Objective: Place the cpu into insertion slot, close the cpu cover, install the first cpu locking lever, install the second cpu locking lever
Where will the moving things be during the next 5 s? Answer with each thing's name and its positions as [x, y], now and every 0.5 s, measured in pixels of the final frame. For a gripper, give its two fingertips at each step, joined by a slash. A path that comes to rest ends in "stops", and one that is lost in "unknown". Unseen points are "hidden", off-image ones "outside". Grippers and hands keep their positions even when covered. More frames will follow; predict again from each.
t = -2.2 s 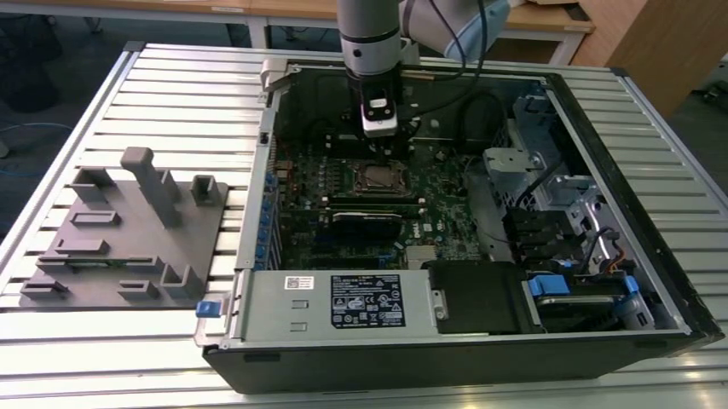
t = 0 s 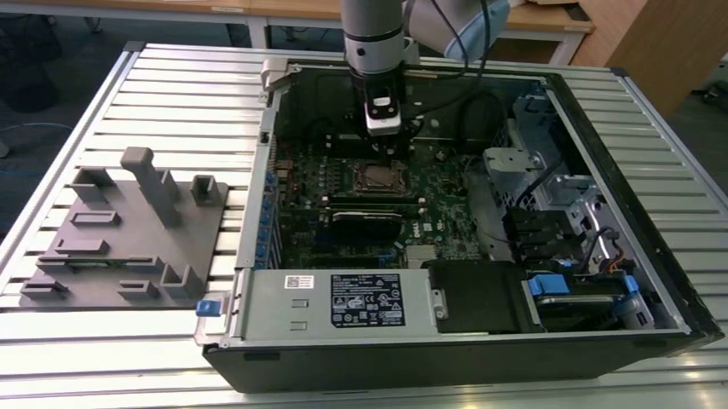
gripper: [386, 168]/[385, 168] [386, 168]/[386, 167] [387, 167]/[387, 167] [387, 167]/[387, 167] [388, 167]/[388, 167] [388, 166]/[388, 165] [389, 163]/[389, 163] [389, 159]/[389, 159] [390, 155]/[390, 155] [391, 150]/[391, 150] [391, 146]/[391, 146]

